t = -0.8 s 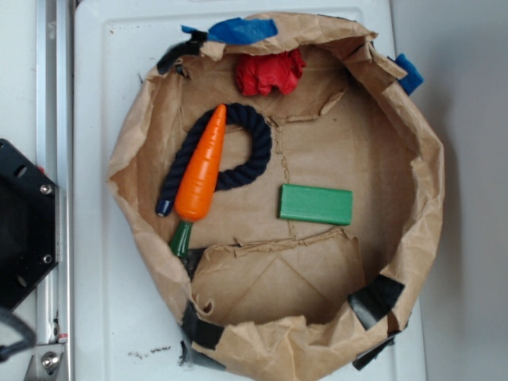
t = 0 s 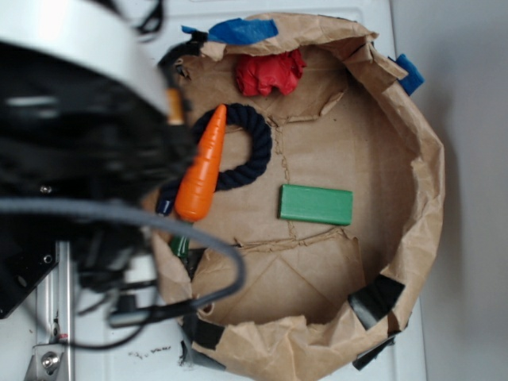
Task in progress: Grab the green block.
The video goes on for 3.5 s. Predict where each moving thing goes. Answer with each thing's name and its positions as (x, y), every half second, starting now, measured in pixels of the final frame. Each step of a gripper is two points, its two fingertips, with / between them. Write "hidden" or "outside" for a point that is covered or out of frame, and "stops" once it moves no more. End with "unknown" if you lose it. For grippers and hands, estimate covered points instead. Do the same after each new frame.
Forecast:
green block: (315, 205) (315, 205) (315, 205) (317, 203) (323, 197) (326, 192) (306, 187) (245, 189)
black robot gripper: (99, 226)/(115, 139) (162, 225)/(177, 144) (224, 223)/(238, 149) (283, 222)/(296, 154) (311, 218)/(322, 164) (316, 212)/(325, 171) (293, 206)/(302, 166) (223, 208)/(234, 165)

